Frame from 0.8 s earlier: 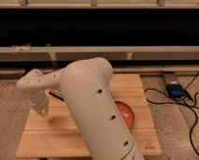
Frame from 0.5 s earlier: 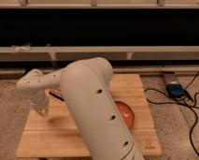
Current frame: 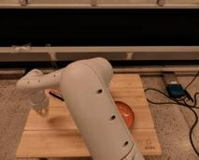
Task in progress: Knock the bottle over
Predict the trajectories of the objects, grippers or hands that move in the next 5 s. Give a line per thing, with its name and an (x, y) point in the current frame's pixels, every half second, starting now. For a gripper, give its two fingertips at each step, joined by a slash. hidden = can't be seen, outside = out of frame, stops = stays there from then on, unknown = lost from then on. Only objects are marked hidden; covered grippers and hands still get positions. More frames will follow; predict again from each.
robot's right gripper: (41, 119)/(49, 114) (41, 119)/(49, 114) (41, 119)/(49, 114) (39, 117)/(48, 112) (43, 109)/(51, 104) (49, 104)/(60, 98) (42, 101)/(64, 91) (40, 96)/(63, 85) (56, 92)/(78, 84) (56, 95)/(77, 88) (49, 97)/(69, 90)

